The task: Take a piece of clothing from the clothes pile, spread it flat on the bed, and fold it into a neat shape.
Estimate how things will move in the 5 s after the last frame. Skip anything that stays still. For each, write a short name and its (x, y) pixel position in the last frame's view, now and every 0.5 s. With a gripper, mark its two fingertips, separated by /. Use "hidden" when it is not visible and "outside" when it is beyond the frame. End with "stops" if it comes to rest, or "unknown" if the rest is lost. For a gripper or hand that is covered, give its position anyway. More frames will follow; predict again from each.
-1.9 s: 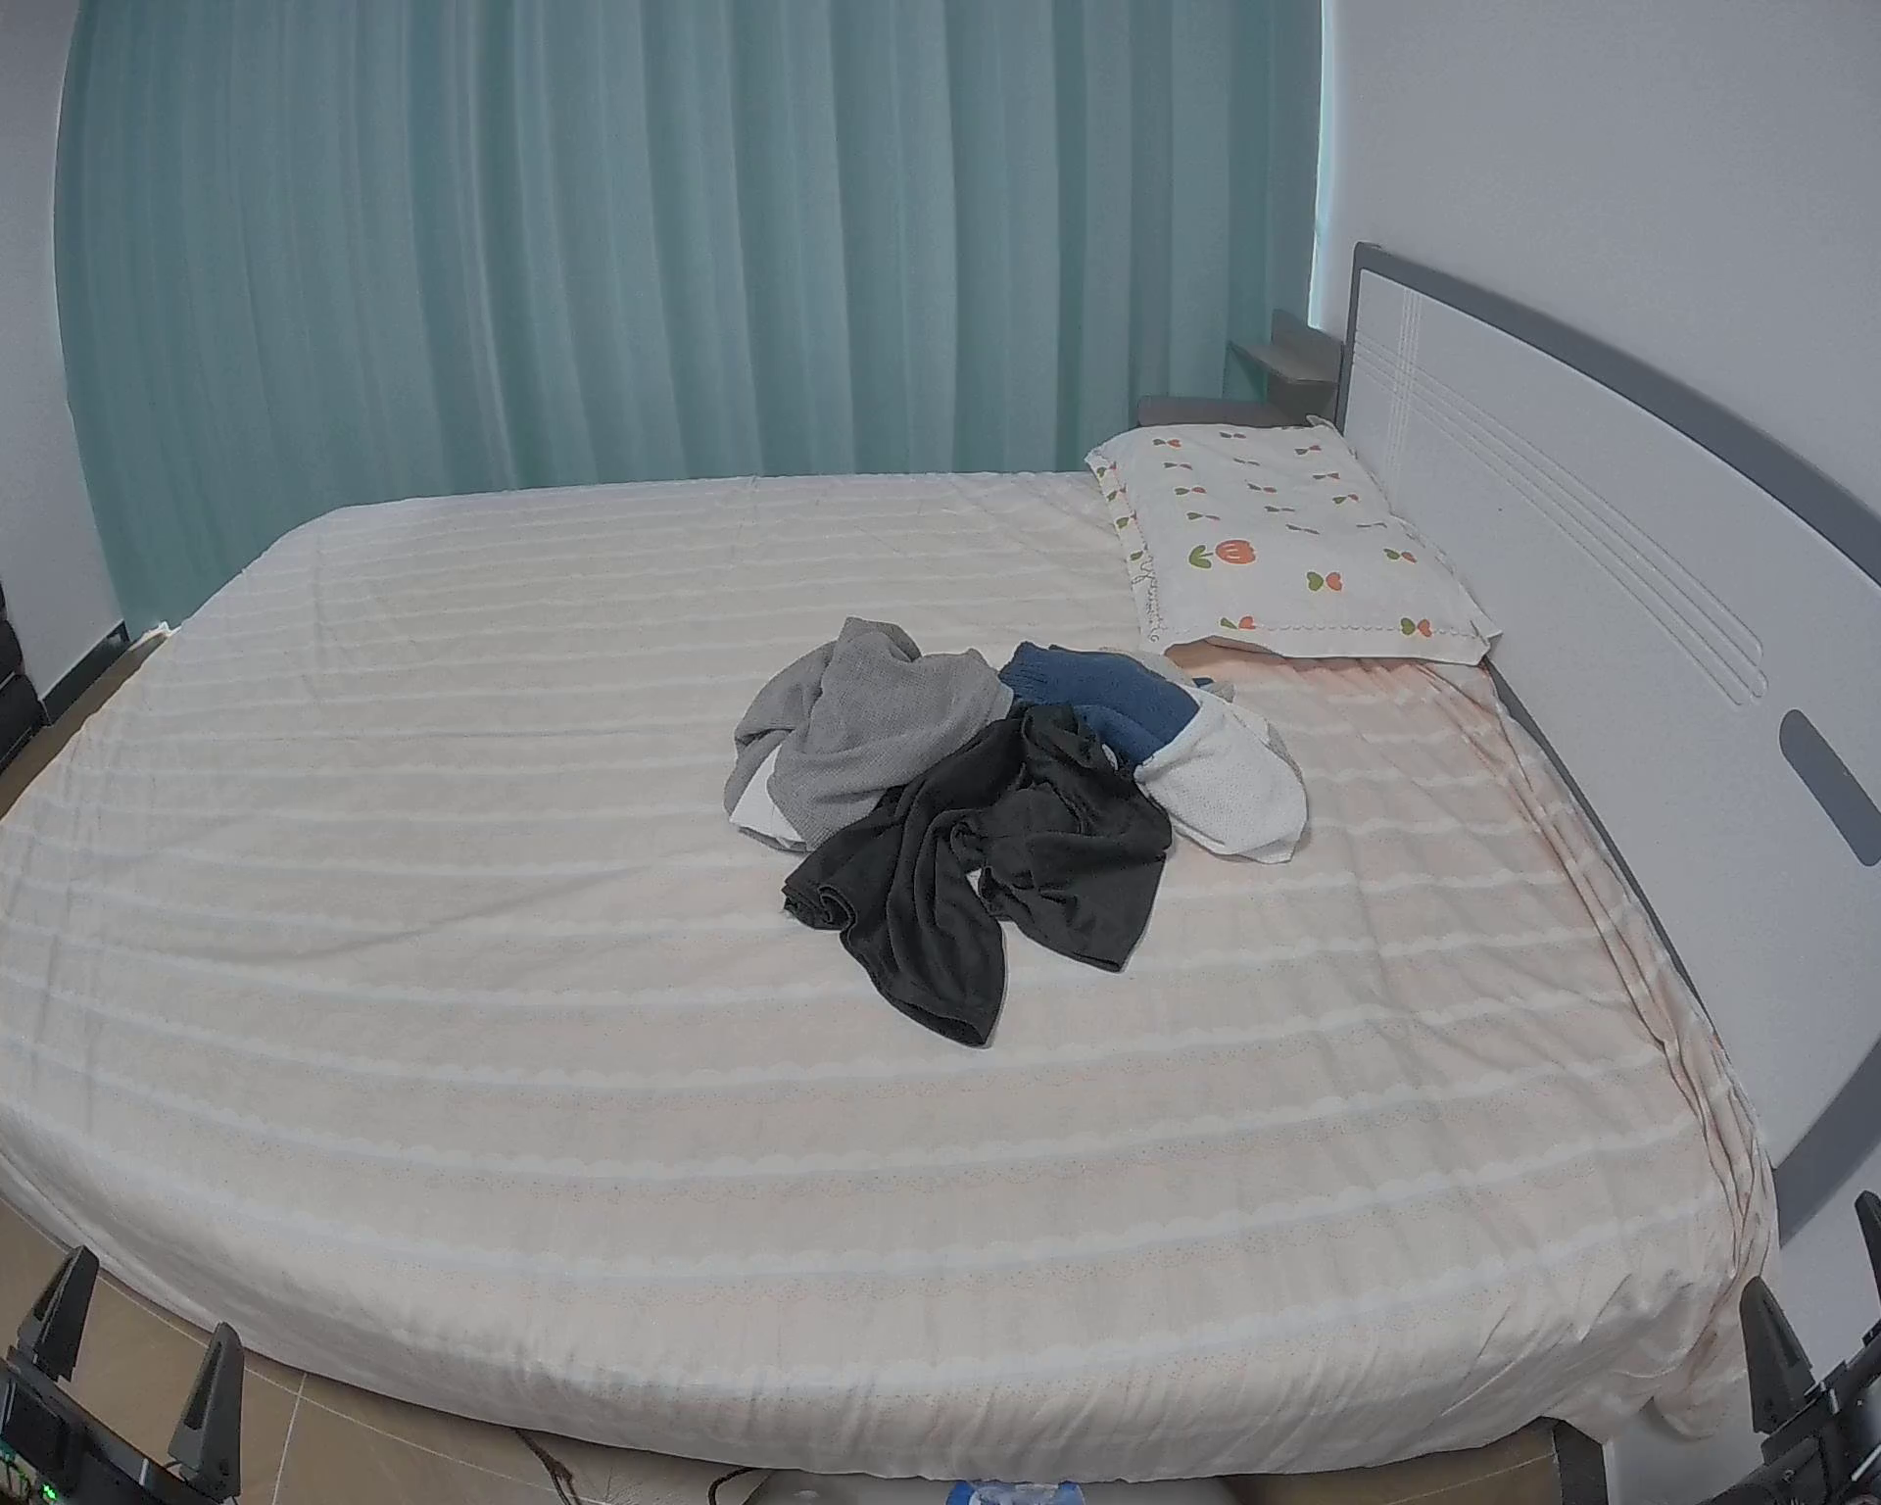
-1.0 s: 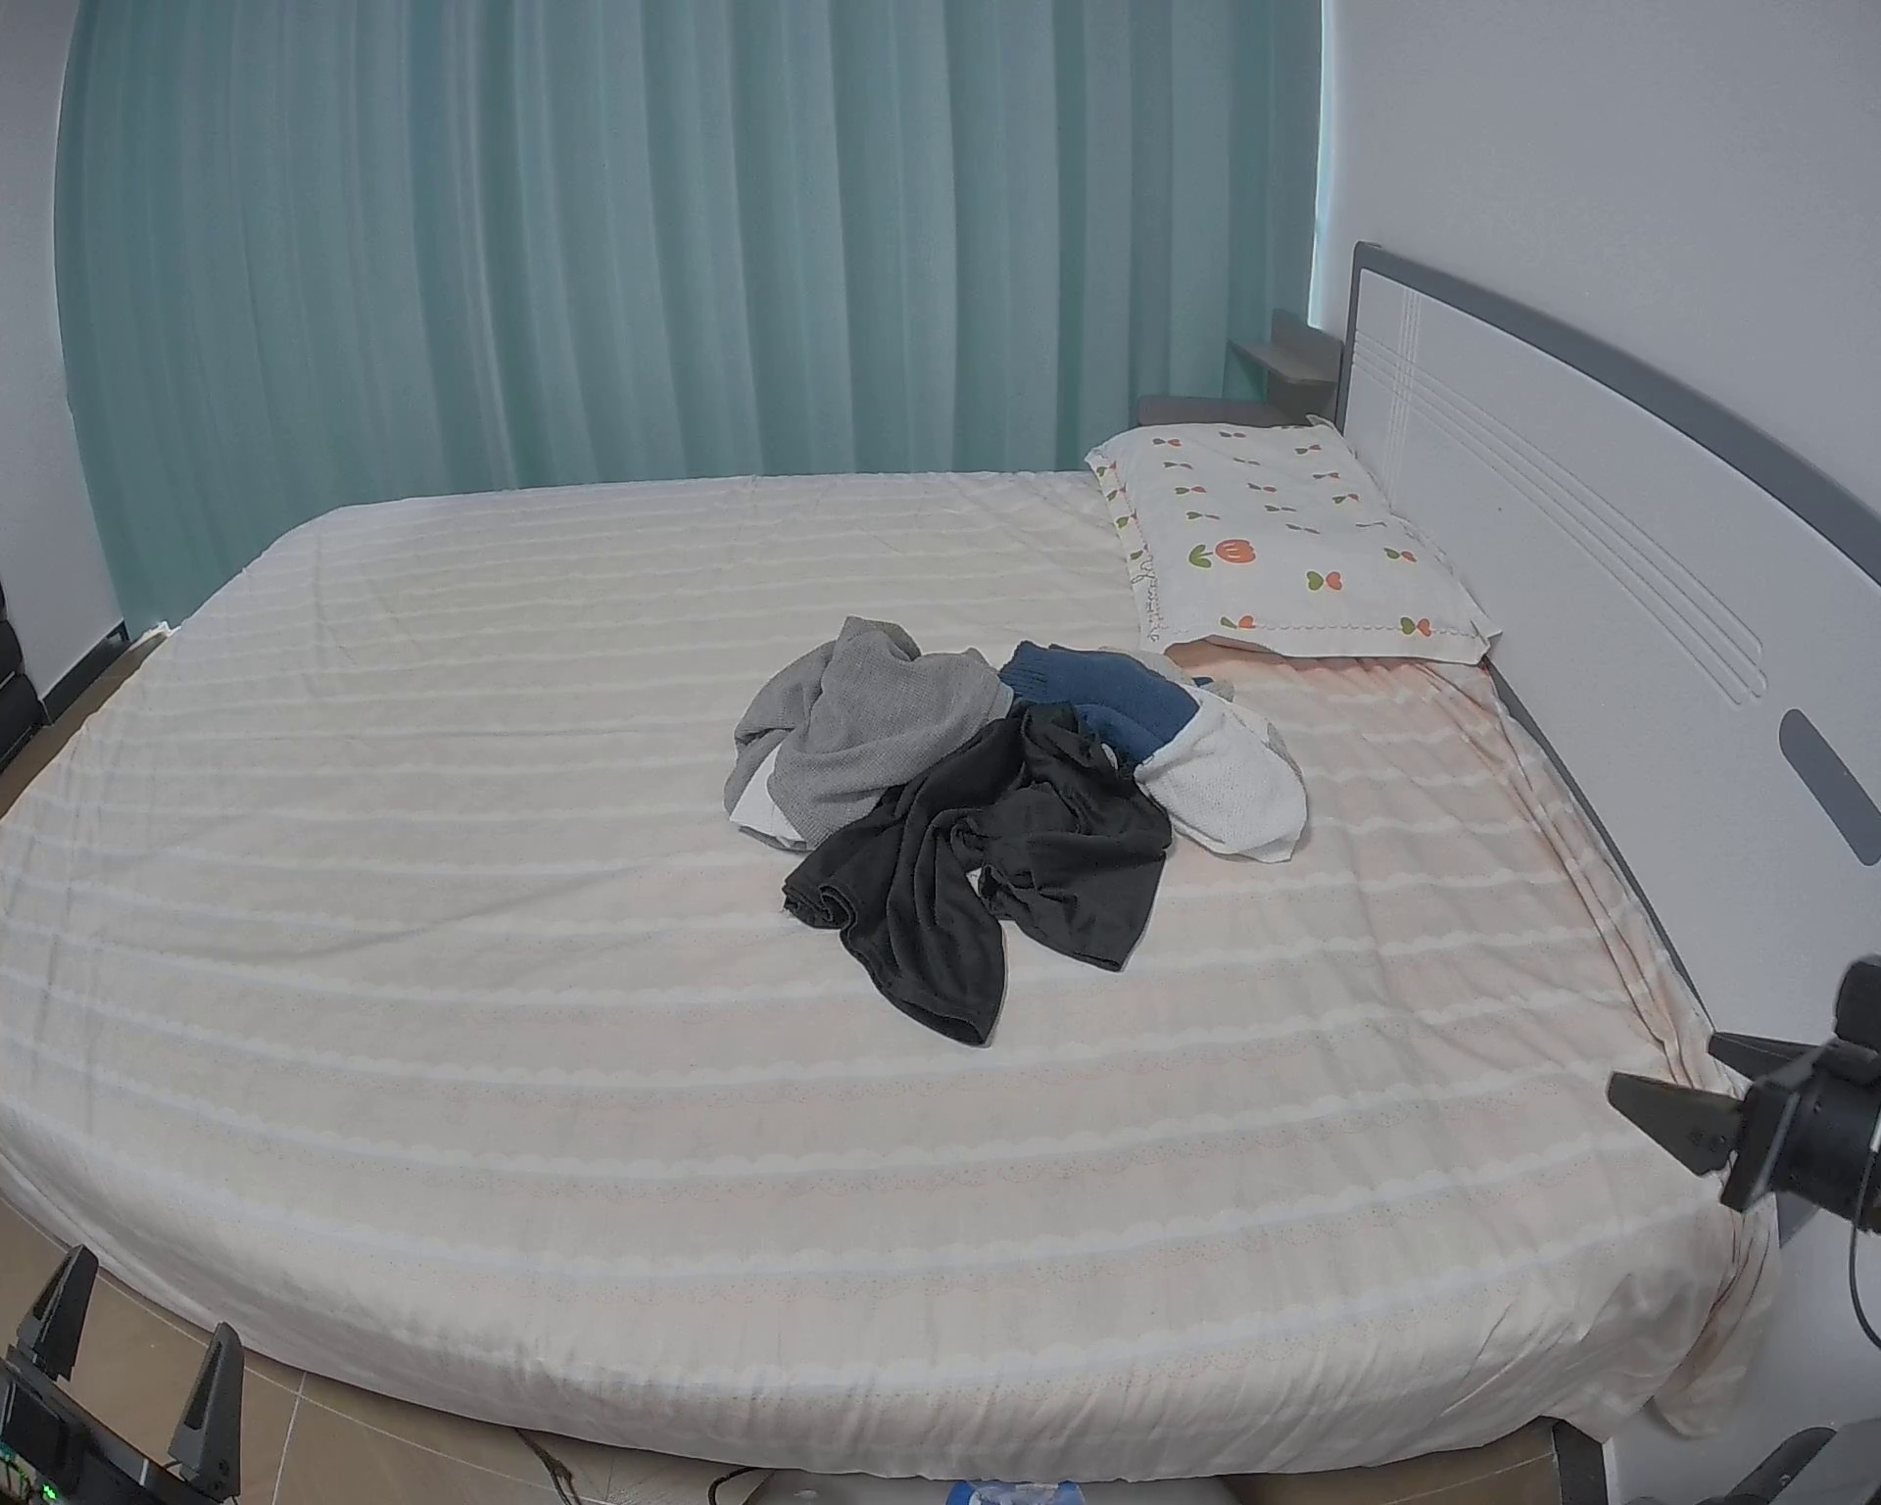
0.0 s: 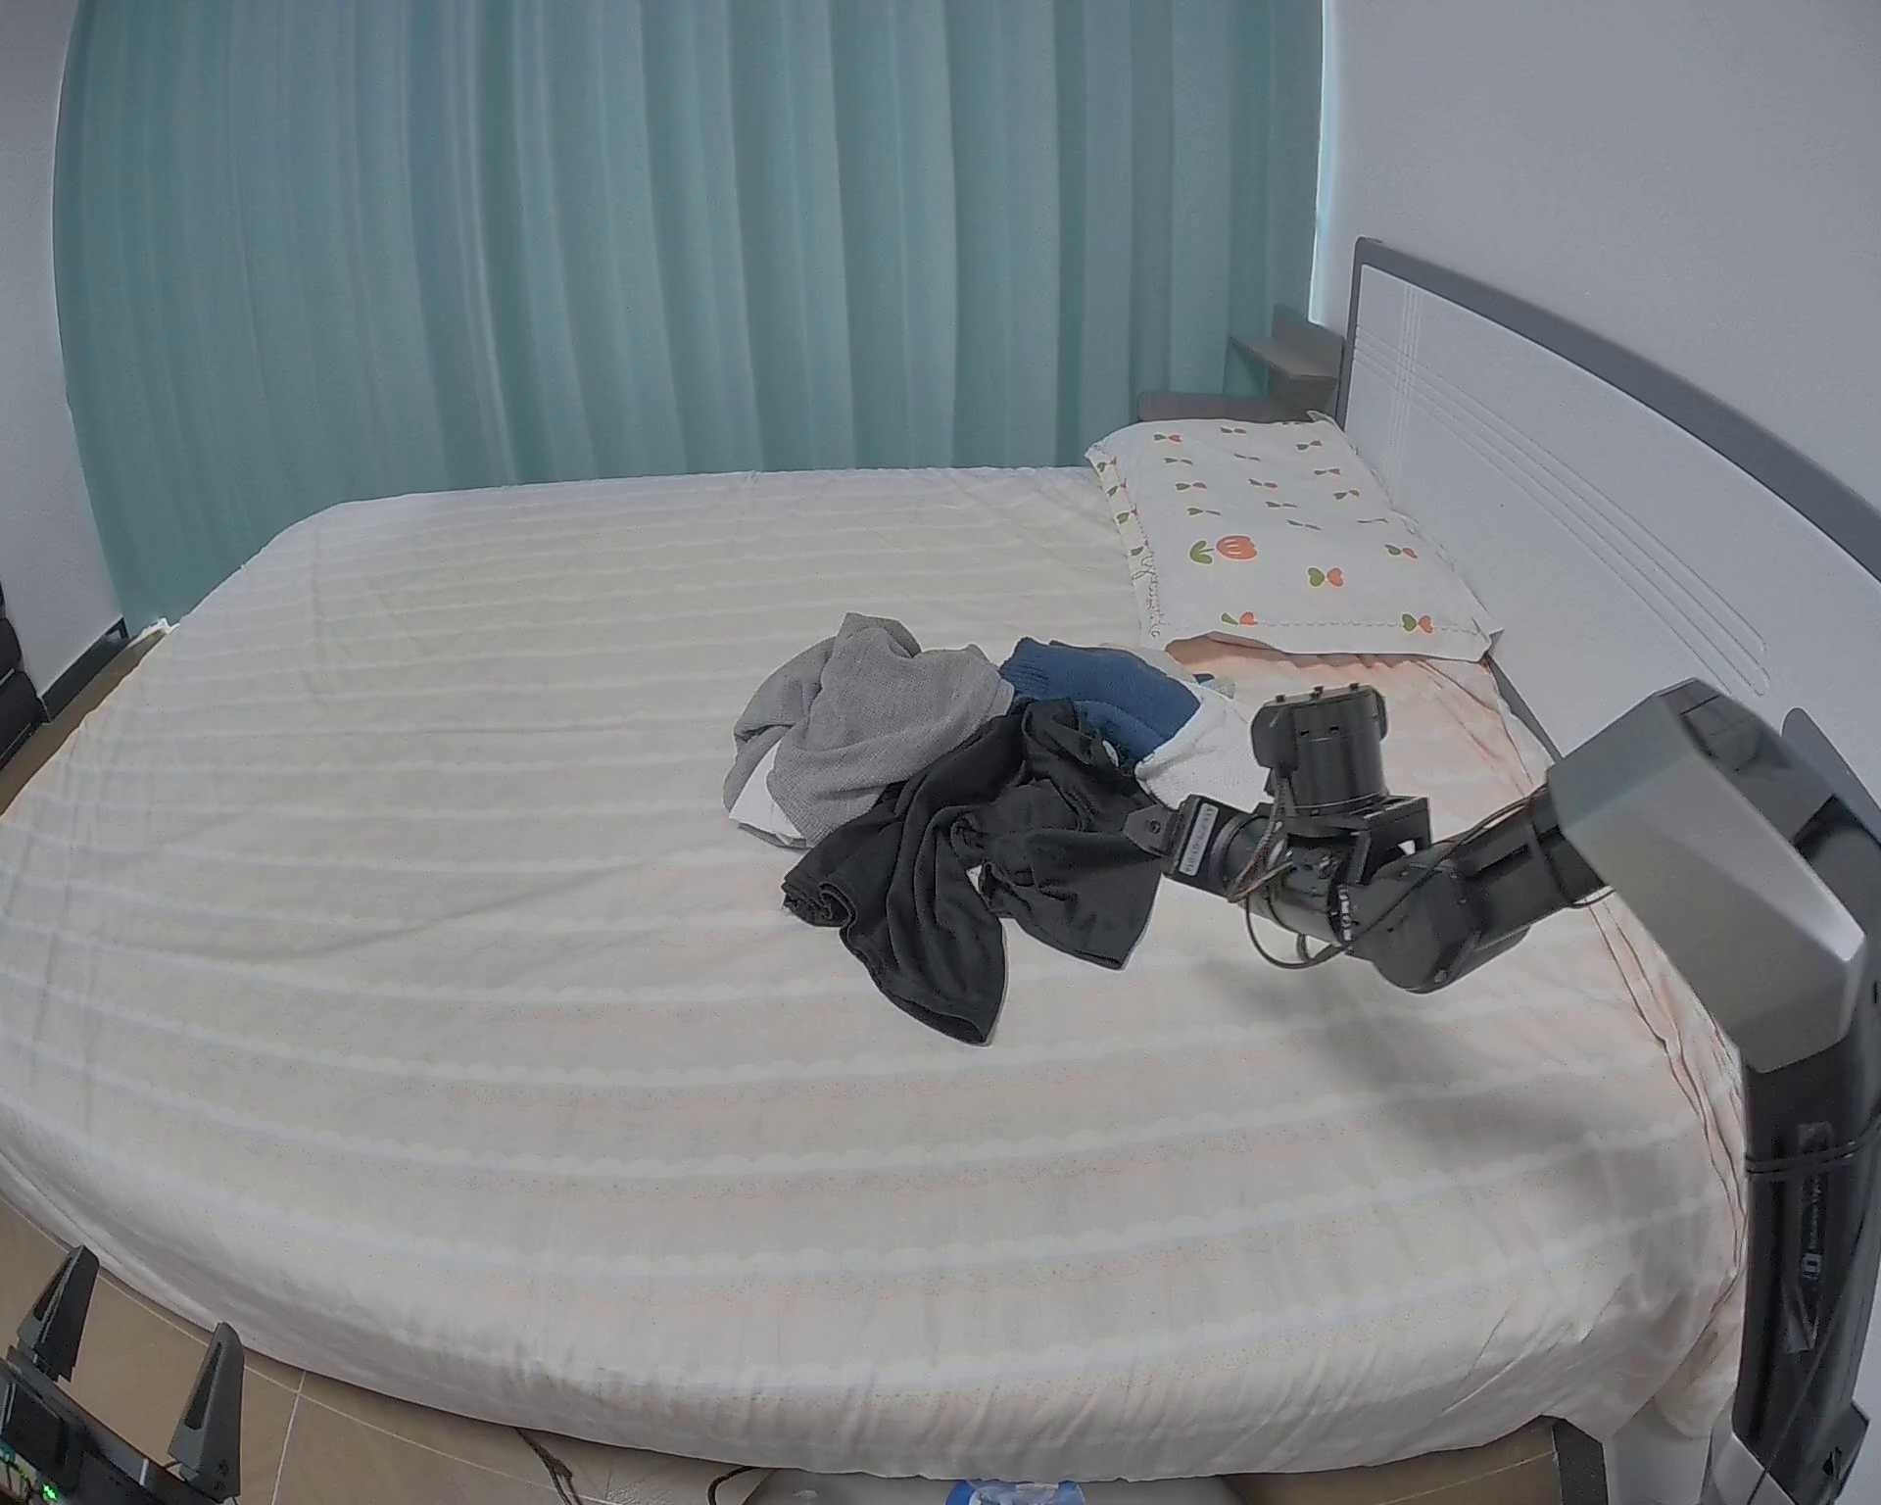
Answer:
black T-shirt: (979, 852) (979, 852) (979, 852) (979, 852) (996, 854) (1038, 881) (1077, 930) (1085, 952) stops
robot's right gripper: (1131, 818)/(1244, 864) (1083, 864)/(1182, 926) (1059, 887)/(1152, 948) (1101, 917)/(1106, 920) (1132, 977)/(1138, 980) (1213, 1074)/(1219, 1077) (1321, 1195)/(1326, 1196) (1261, 1202)/(1353, 1231) (1230, 1144)/(1318, 1178) (1243, 1114)/(1330, 1152) (1252, 1119)/(1338, 1157)

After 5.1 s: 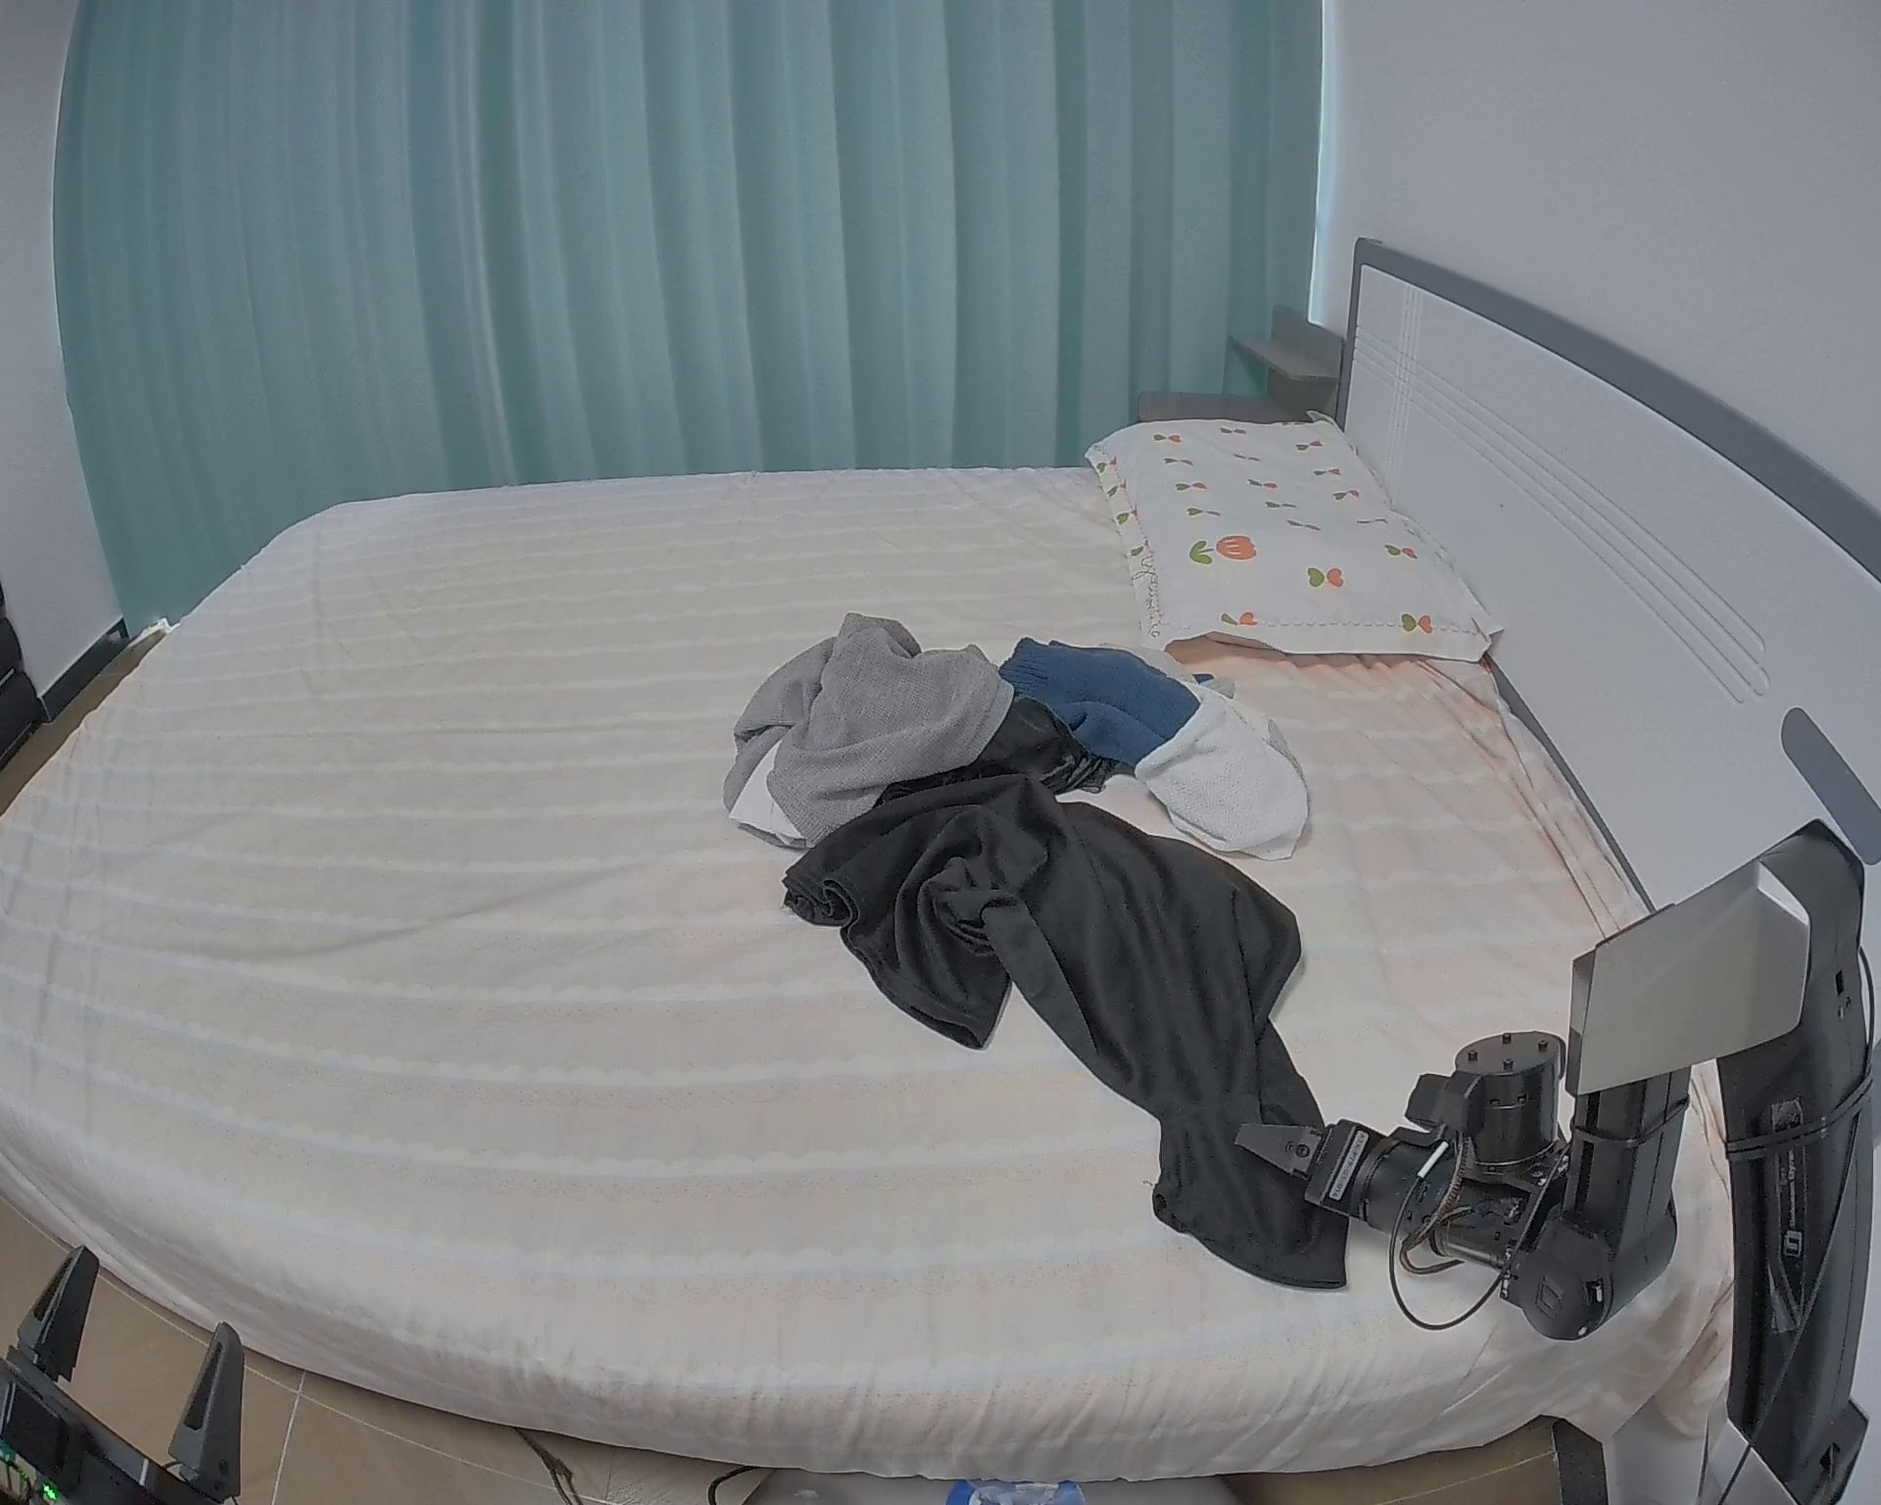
black T-shirt: (1085, 952) (1087, 952) (1083, 936) (1077, 915) (1093, 903) (1111, 888) (1140, 887) (1184, 855) (1176, 902) (1134, 979) (1065, 990)
robot's left gripper: (95, 1255)/(229, 1330) (95, 1255)/(229, 1330) (44, 1207)/(162, 1281) (72, 1036)/(187, 1089) (389, 977)/(543, 994) (810, 1090)/(981, 1113) (868, 1042)/(1031, 1031) (851, 1051)/(1003, 1028) (844, 1053)/(855, 1050) (793, 945)/(803, 939) (684, 698)/(694, 688)
robot's right gripper: (1244, 1120)/(1330, 1158) (1259, 1122)/(1264, 1125) (1269, 999)/(1273, 1003) (1271, 888)/(1274, 893) (1247, 767)/(1251, 773) (1232, 681)/(1236, 689) (1230, 659)/(1234, 668) (1307, 494)/(1309, 506) (1328, 540)/(1331, 550) (1302, 628)/(1306, 635) (1338, 531)/(1341, 538)

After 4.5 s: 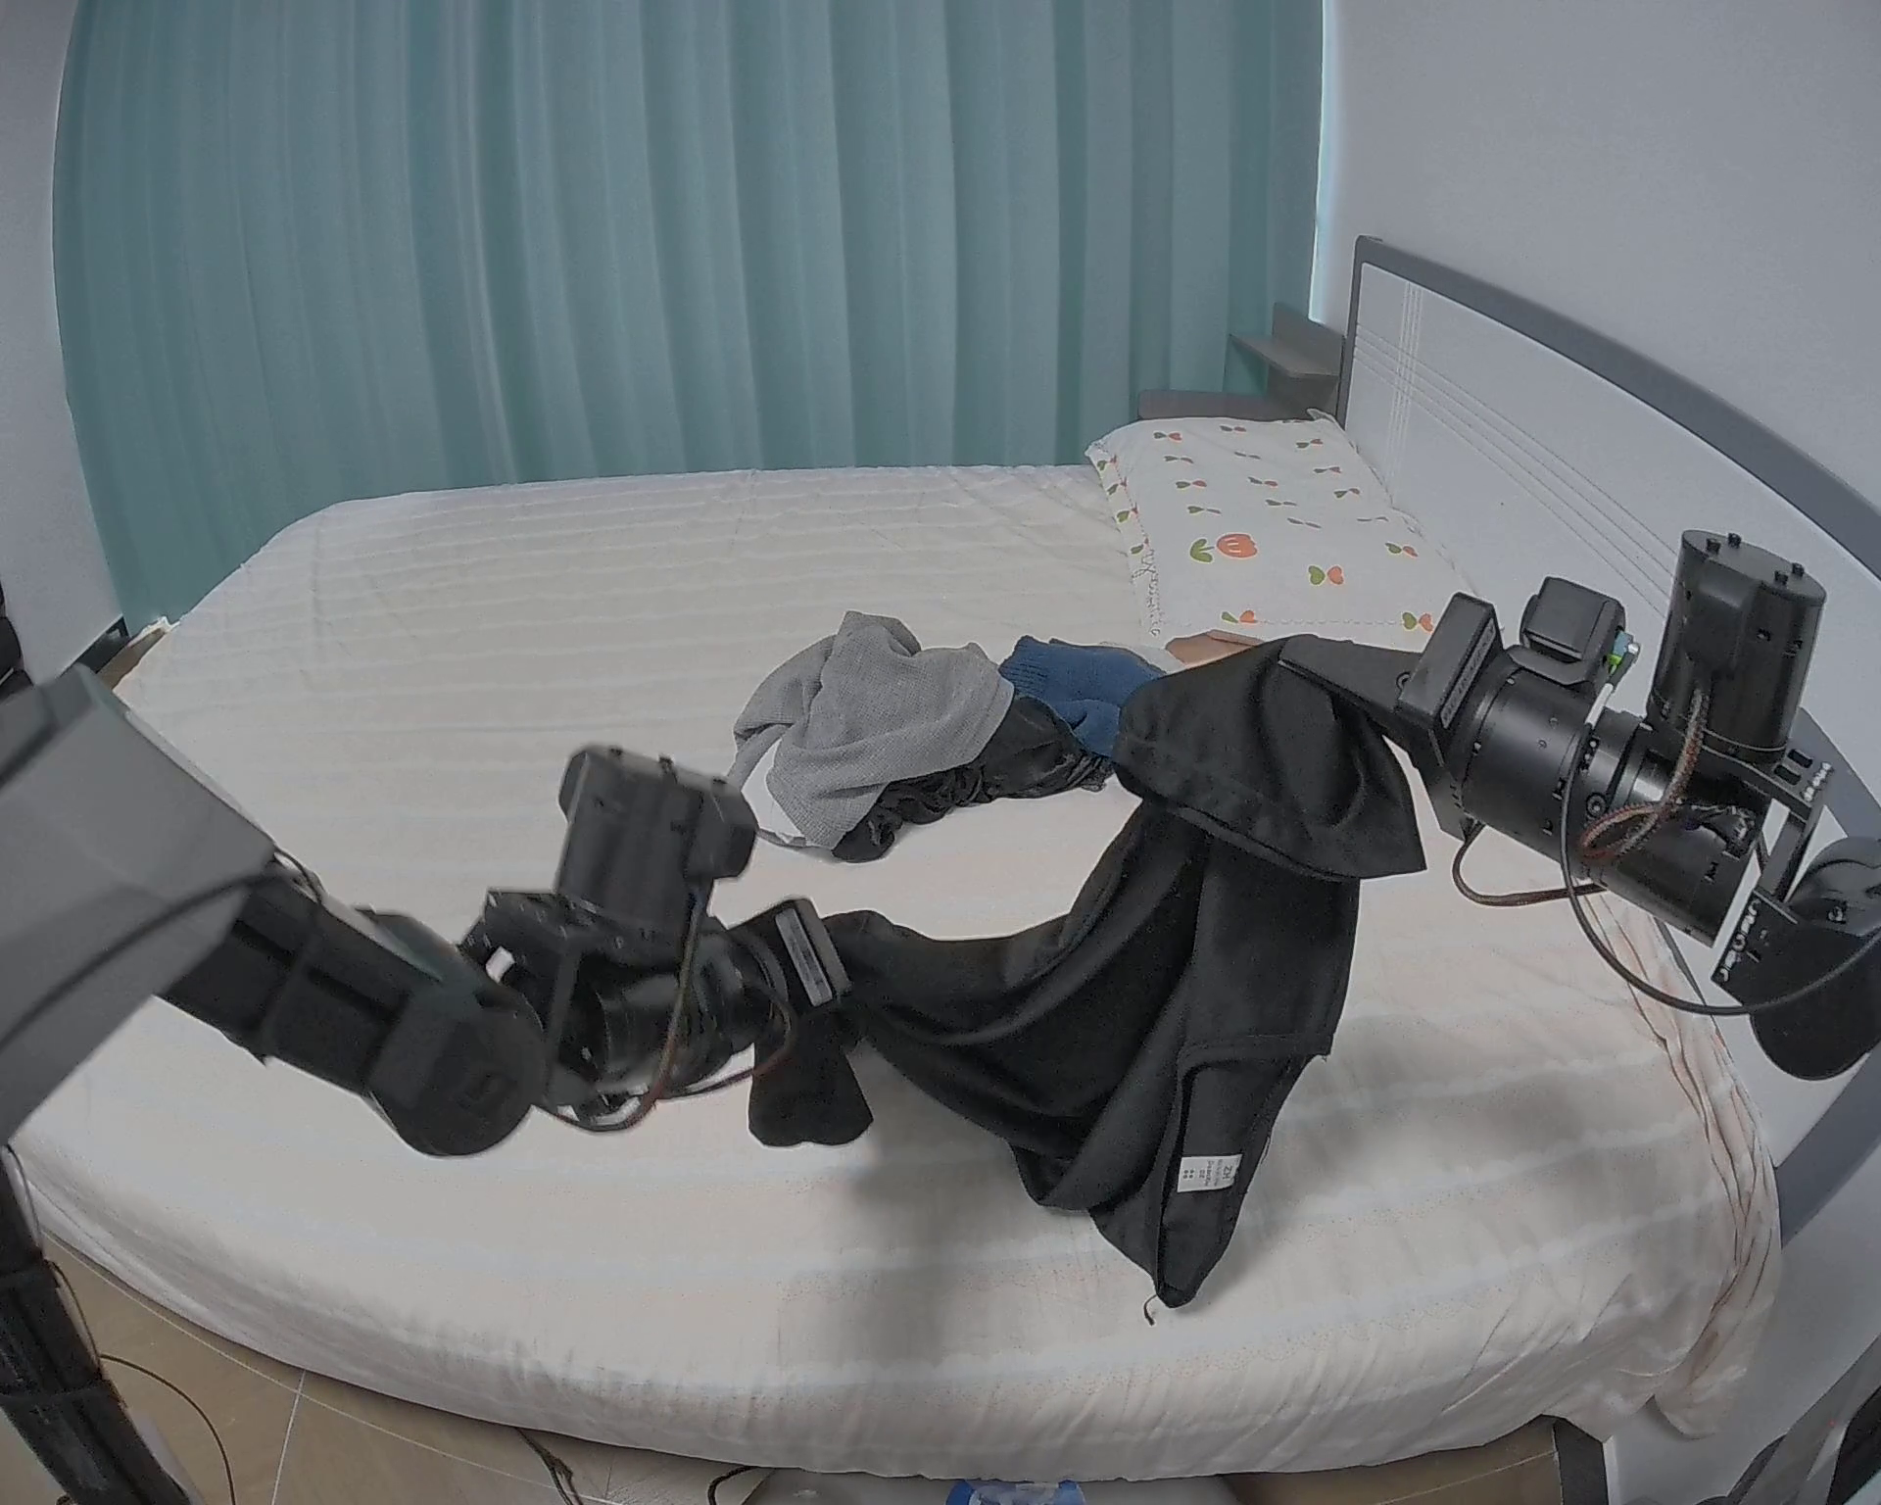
black T-shirt: (1134, 979) (1065, 990) (996, 1000) (982, 1005) (982, 996) (989, 1001) (1009, 991) (1033, 981) stops
robot's left gripper: (793, 945)/(803, 939) (684, 698)/(694, 688) (692, 861)/(700, 852) (698, 936)/(706, 926) stops
robot's right gripper: (1302, 628)/(1306, 635) (1338, 531)/(1341, 538) (1312, 828)/(1316, 833) (1309, 881)/(1313, 886) (1304, 904)/(1309, 910) (1307, 916)/(1312, 921) (1335, 871)/(1339, 876) (1350, 820)/(1354, 825) (1355, 803)/(1358, 809) (1361, 782)/(1364, 789) (1368, 766)/(1370, 773)

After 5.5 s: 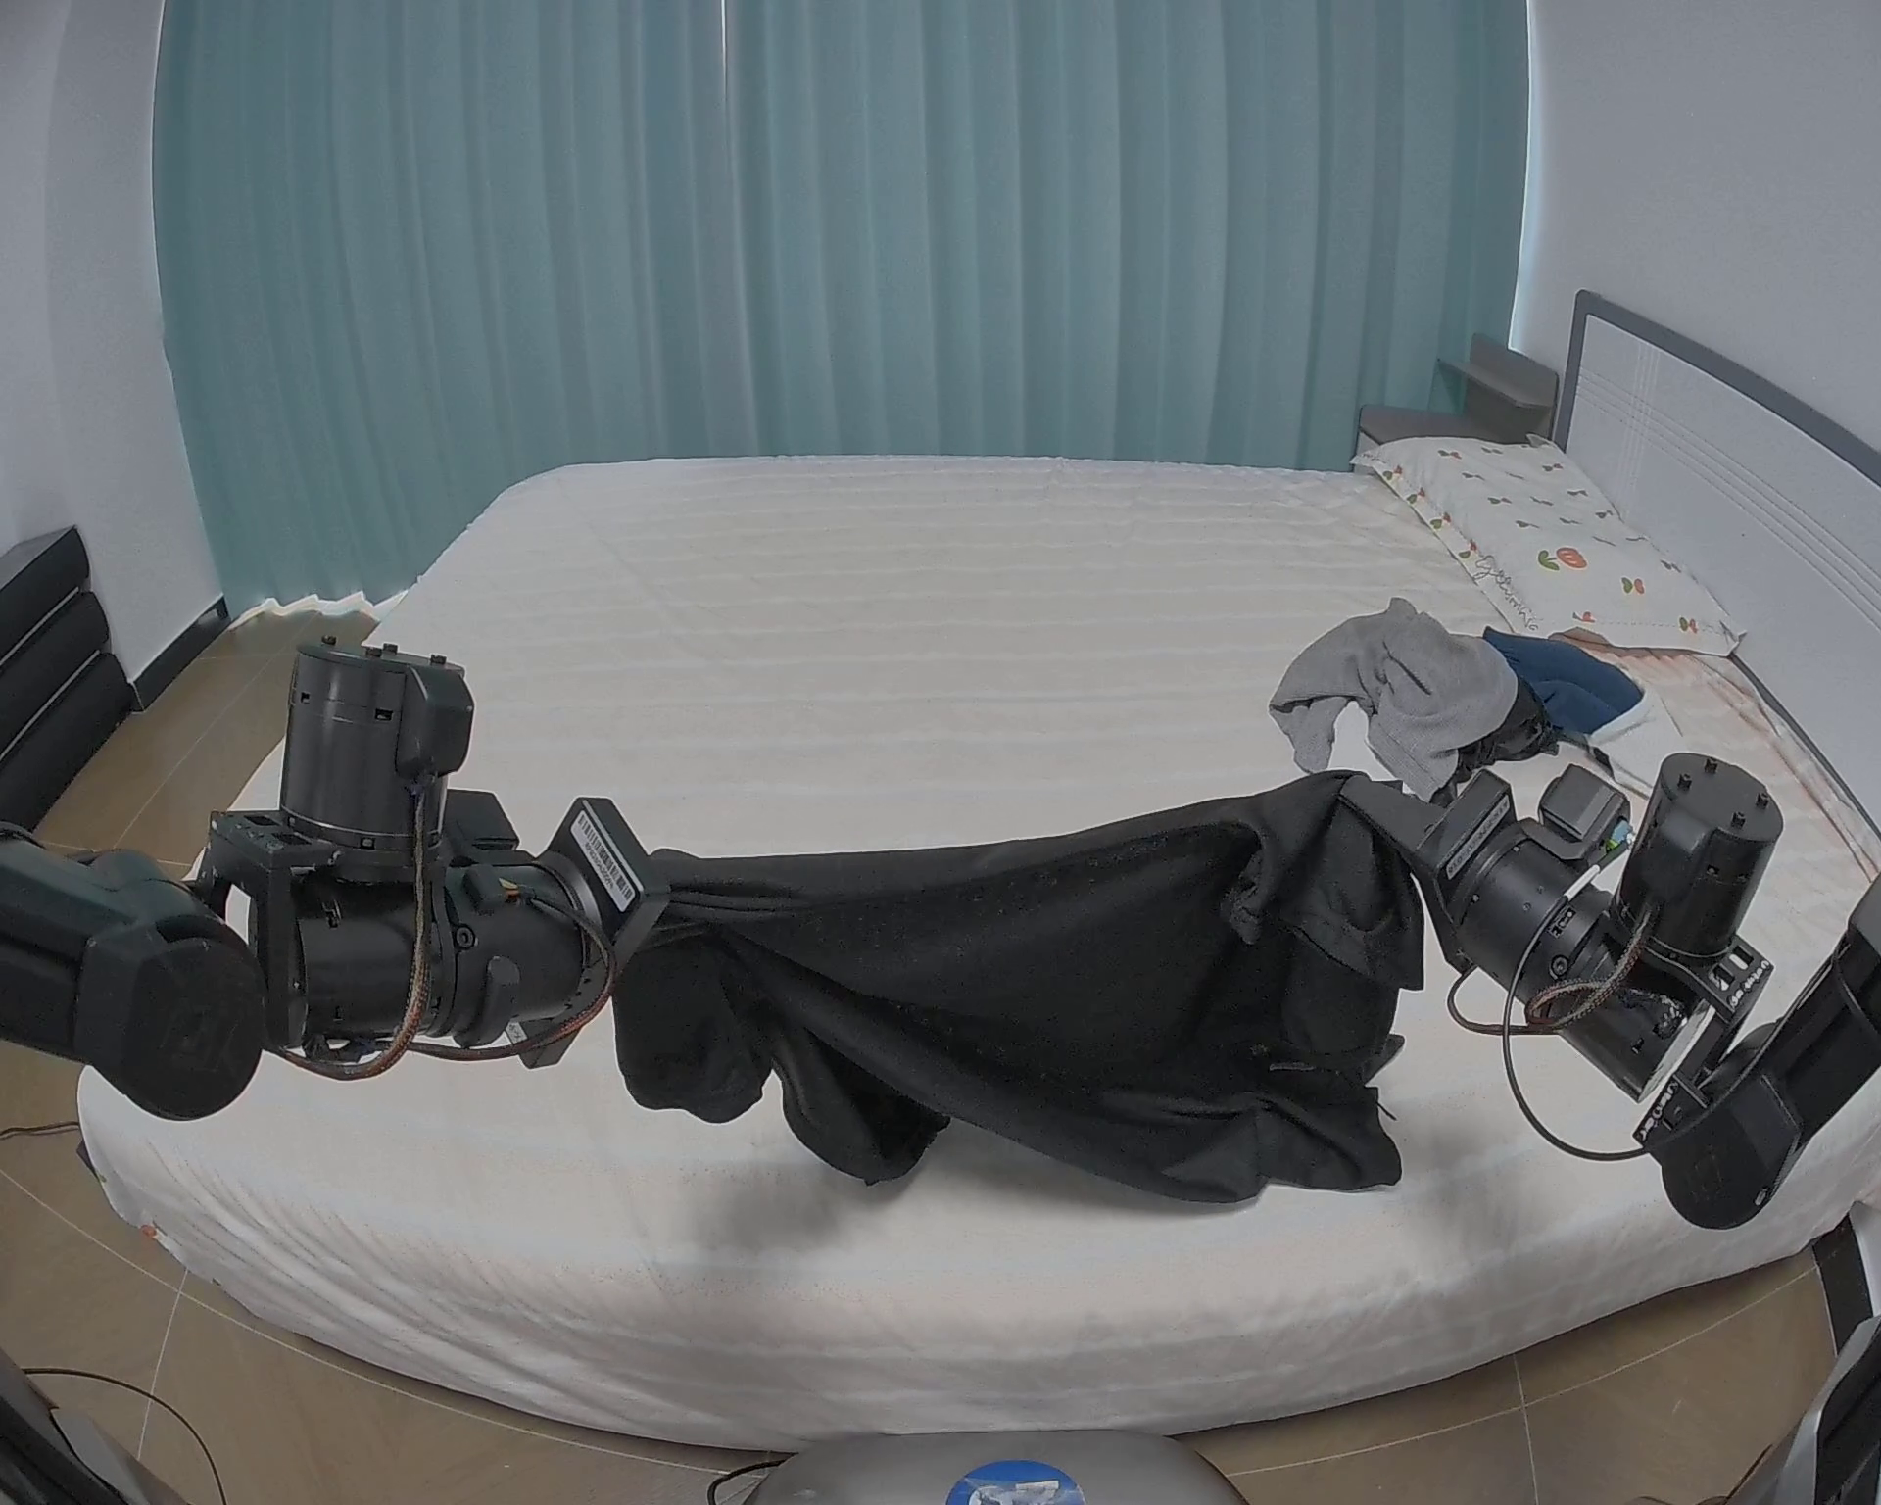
black T-shirt: (1049, 988) (1046, 949) (1035, 891) (1086, 767) (1076, 830) (1053, 936) (1040, 1062) (1028, 1076) stops
robot's left gripper: (707, 934)/(714, 924) (692, 914)/(700, 903) (646, 789)/(654, 777) (620, 674)/(628, 660) (702, 748)/(710, 738) (747, 817)/(753, 809) (731, 971)/(796, 881) (660, 897)/(725, 795) (639, 967)/(726, 888) (620, 1070)/(718, 992) (595, 1124)/(692, 1032)
robot's right gripper: (1365, 773)/(1367, 779) (1384, 758)/(1386, 764) (1505, 544)/(1506, 554) (1532, 270)/(1534, 281) (1383, 385)/(1386, 393) (1267, 553)/(1271, 559) (1179, 723)/(1241, 790) (1238, 775)/(1313, 851) (1252, 894)/(1325, 965) (1255, 909)/(1325, 986) (1168, 866)/(1244, 940)

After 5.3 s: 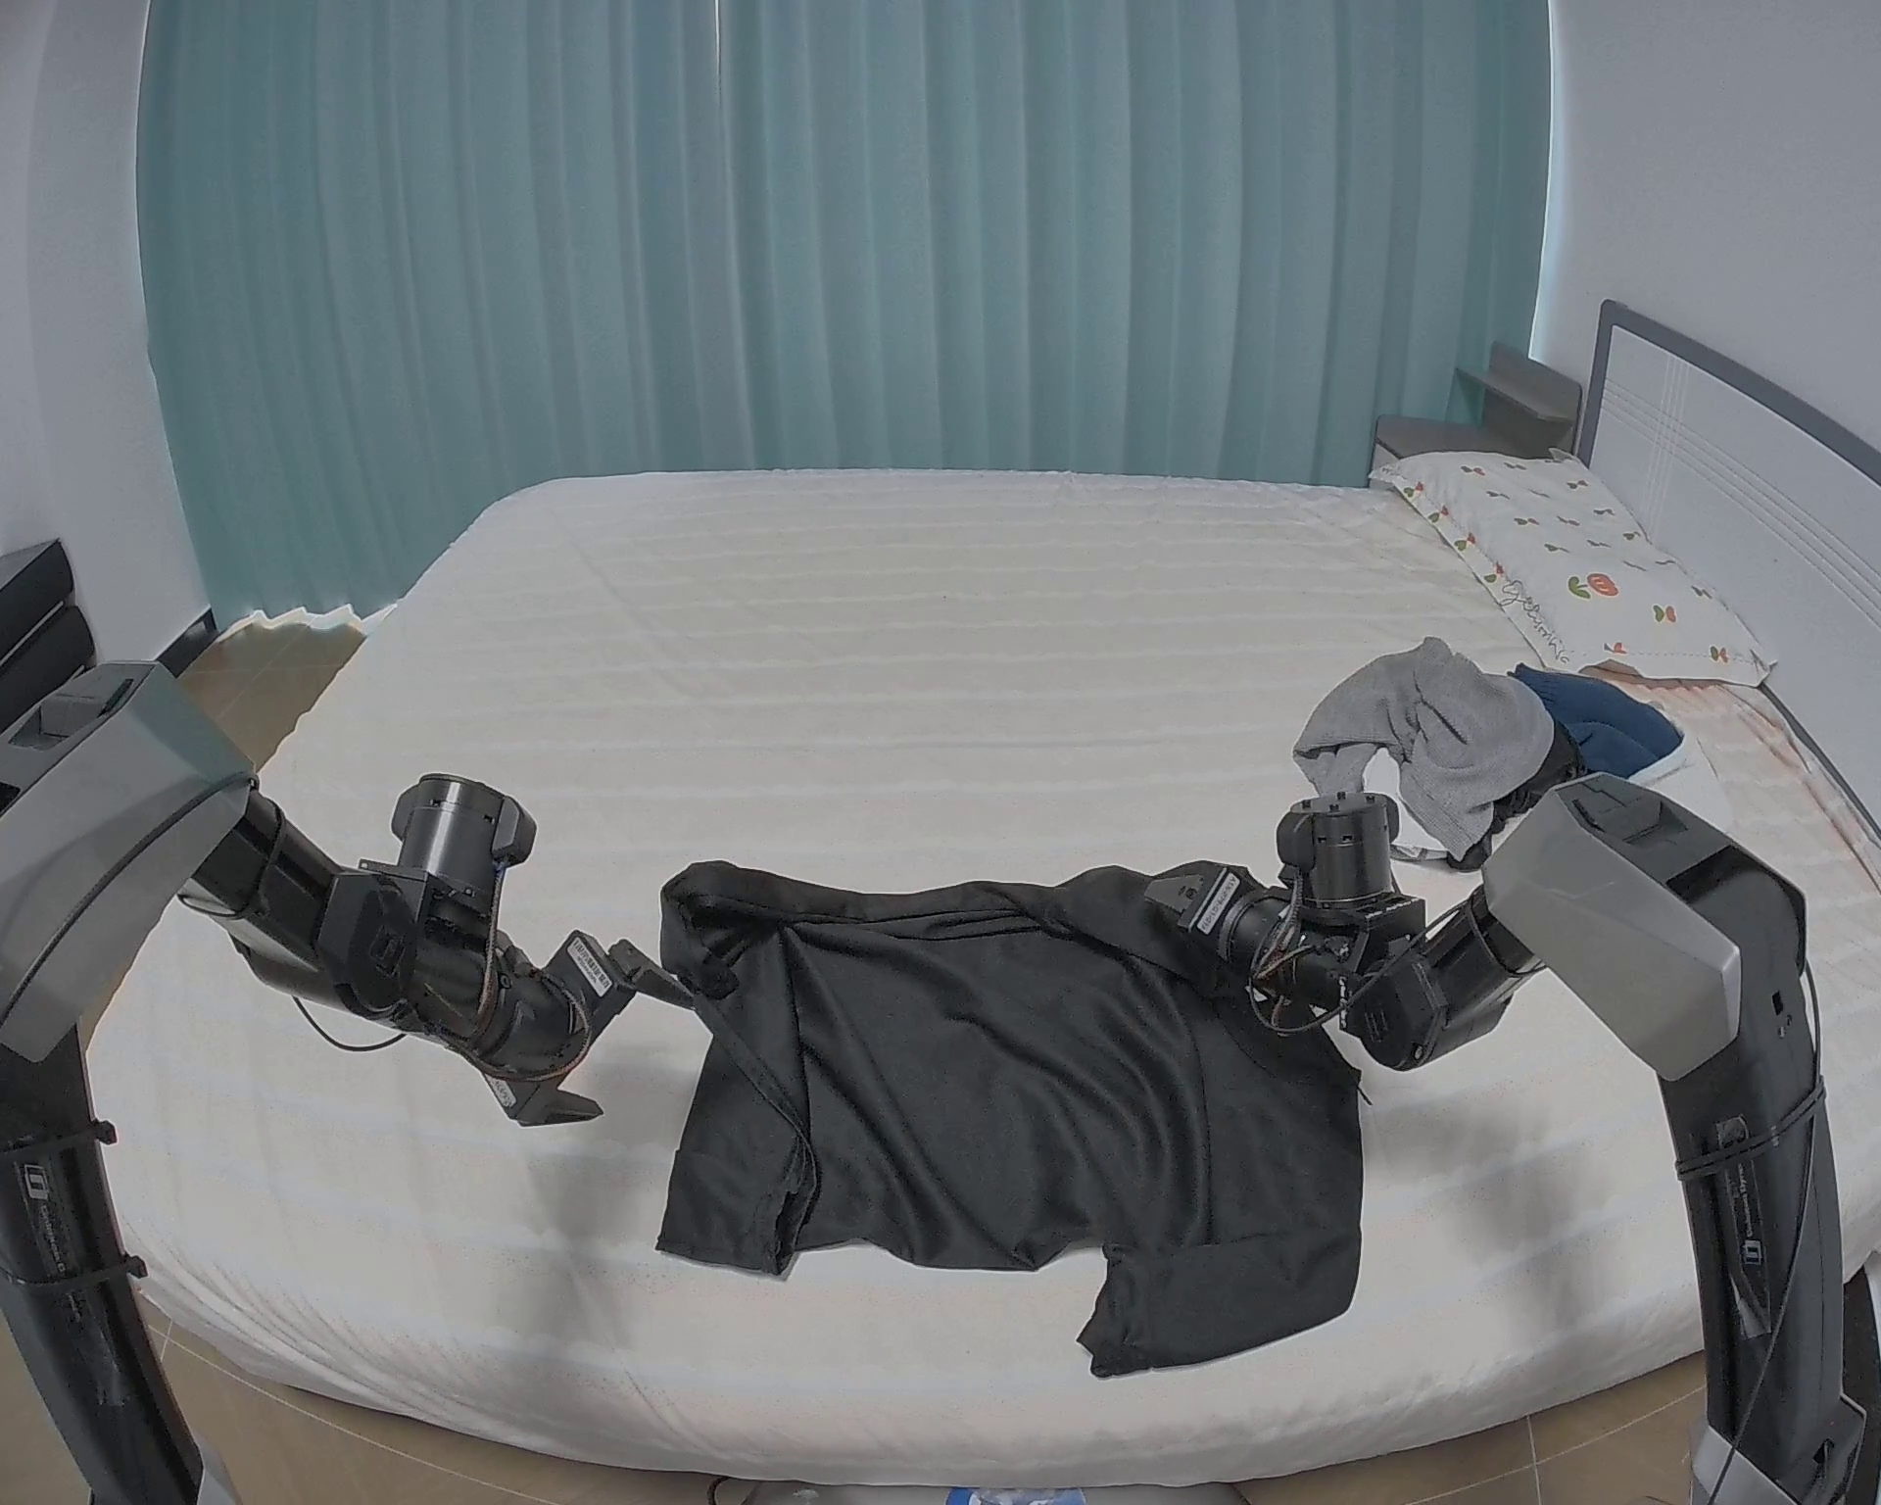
black T-shirt: (1026, 1091) (1033, 1076) (1036, 1074) (1035, 1077) (1035, 1076) (1028, 1023) (1026, 1001) (1026, 998) (1025, 997) (1021, 1004) (1012, 1029)
robot's left gripper: (602, 1112)/(688, 1008) (608, 1124)/(693, 1018) (611, 1133)/(697, 1028) (610, 1133)/(697, 1028) (608, 1132)/(700, 1024) (621, 1177)/(711, 1067) (658, 1162)/(757, 1069) (665, 1157)/(765, 1070) (704, 1129)/(724, 1111) (635, 1143)/(640, 1138) (605, 1161)/(612, 1156)
robot's right gripper: (1167, 881)/(1213, 918) (1235, 734)/(1239, 738) (1212, 776)/(1262, 816) (1225, 834)/(1304, 899) (1294, 933)/(1361, 1019) (1320, 1044)/(1370, 1140) (1290, 1076)/(1344, 1165) (1276, 1100)/(1335, 1185) (1267, 1132)/(1336, 1208) (1247, 1145)/(1325, 1213) (1292, 1181)/(1301, 1187)

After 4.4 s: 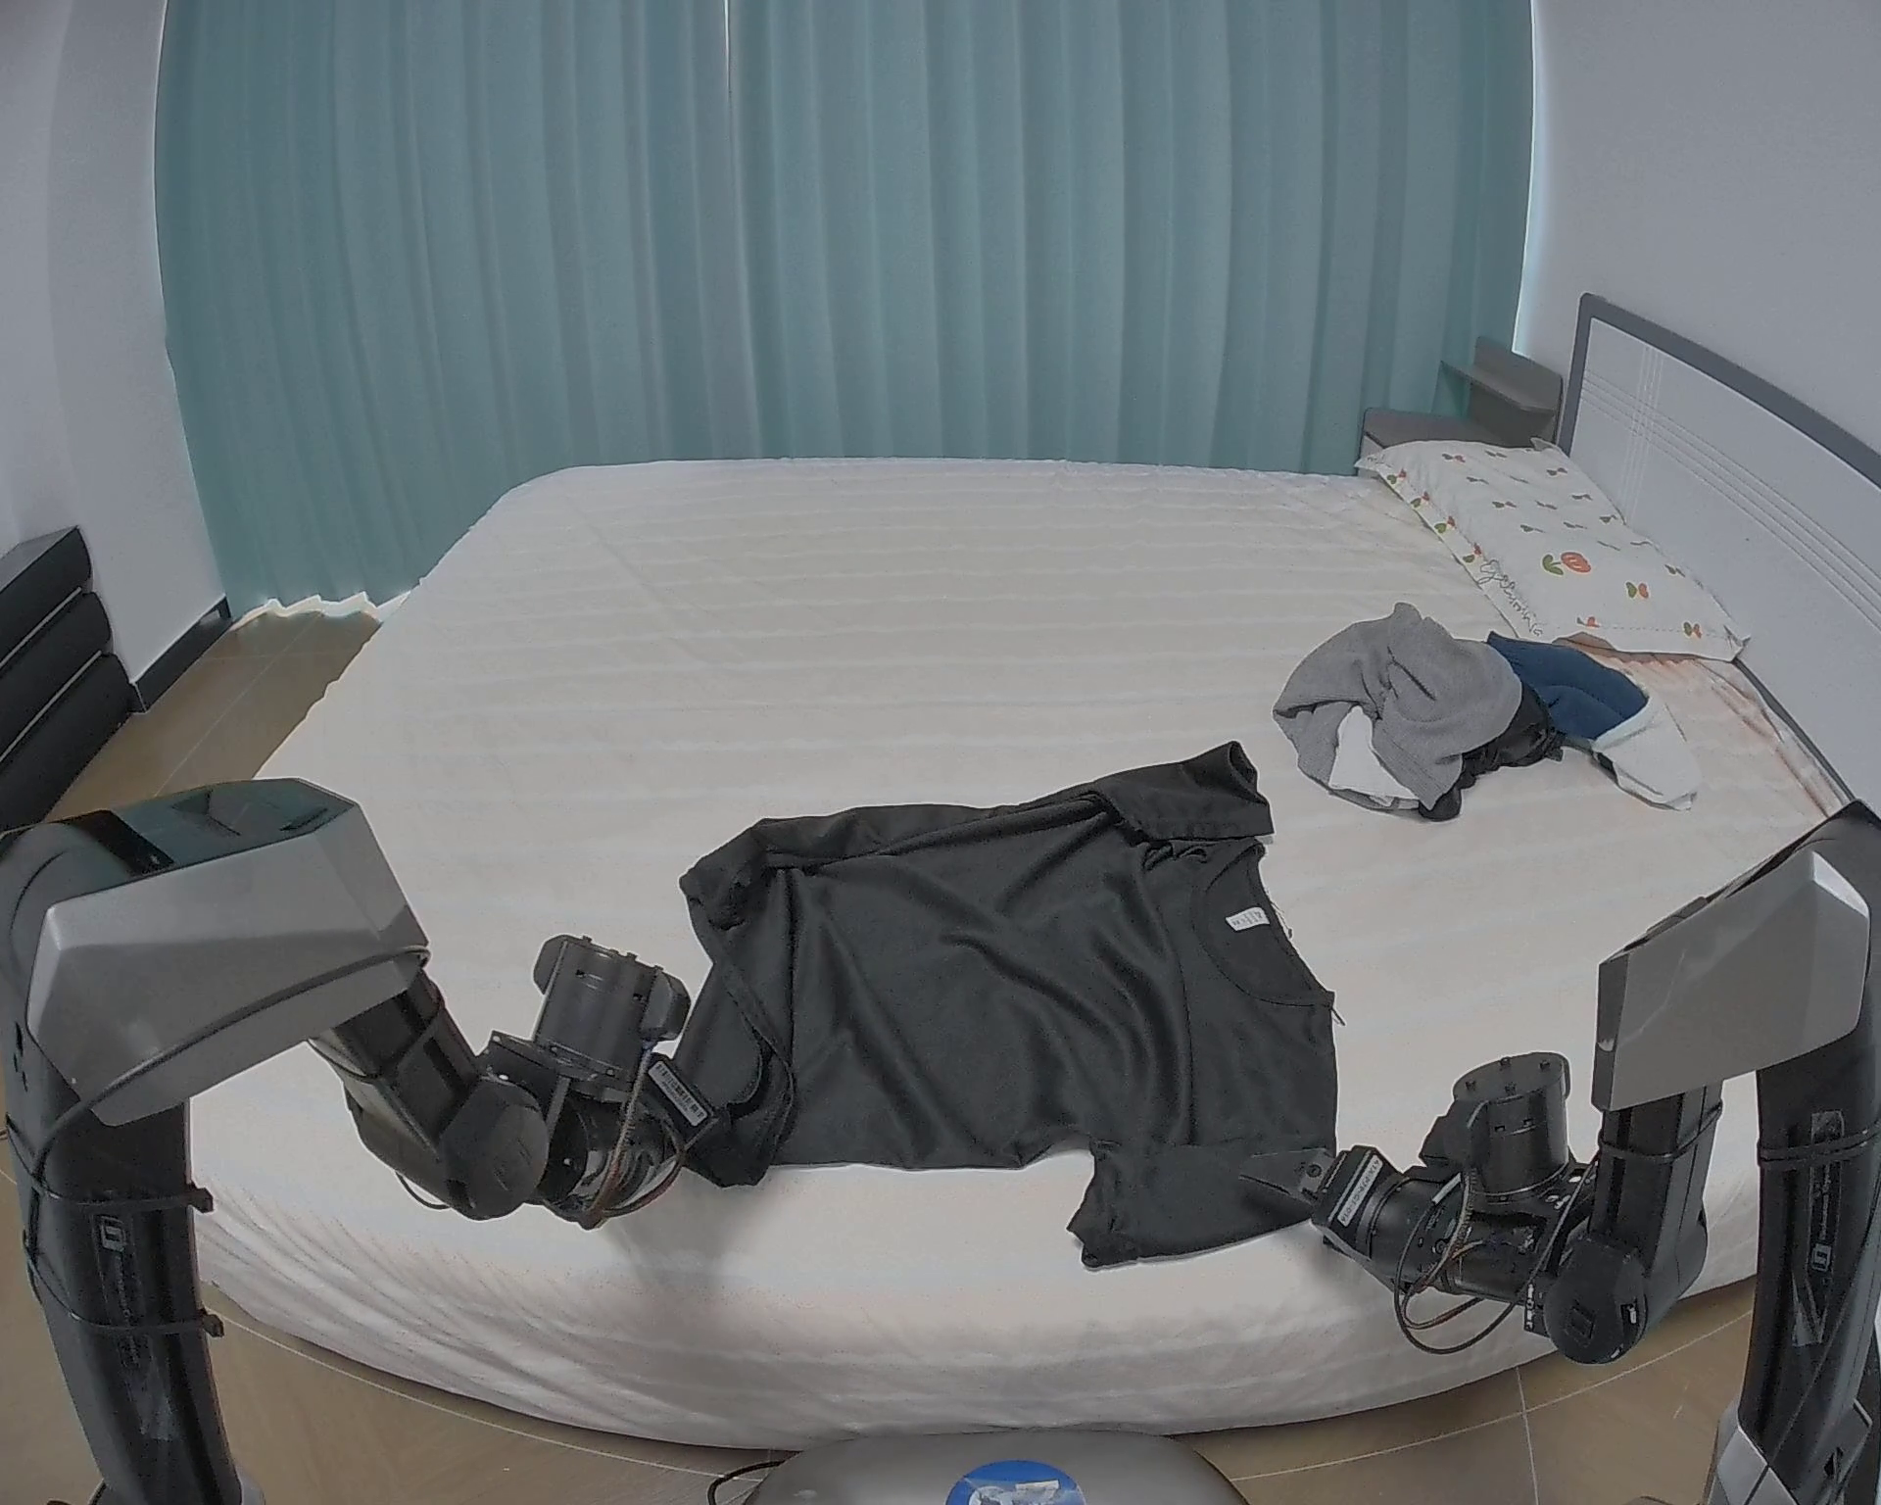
black T-shirt: (1023, 999) (1014, 1024) (1006, 1048) (1004, 1076) (993, 1089) (985, 1091) (985, 1091) (987, 1092) (1006, 1094) (1039, 1109) (1043, 1158)
robot's left gripper: (654, 1143)/(660, 1138) (604, 1155)/(610, 1151) (577, 1201)/(584, 1197) (546, 1239)/(553, 1236) (542, 1266)/(561, 1261) (506, 1254)/(634, 1204) (535, 1189)/(649, 1112) (550, 1172)/(657, 1085) (551, 1174)/(657, 1087) (570, 1159)/(670, 1065) (600, 1115)/(686, 1009)
robot's right gripper: (1251, 1150)/(1328, 1219) (1271, 1165)/(1303, 1188) (1351, 1182)/(1355, 1185) (1408, 1227)/(1414, 1229) (1361, 1226)/(1427, 1242) (1331, 1173)/(1421, 1219) (1318, 1172)/(1400, 1228) (1315, 1167)/(1397, 1225) (1314, 1153)/(1393, 1214) (1312, 1140)/(1388, 1204) (1308, 1119)/(1373, 1199)

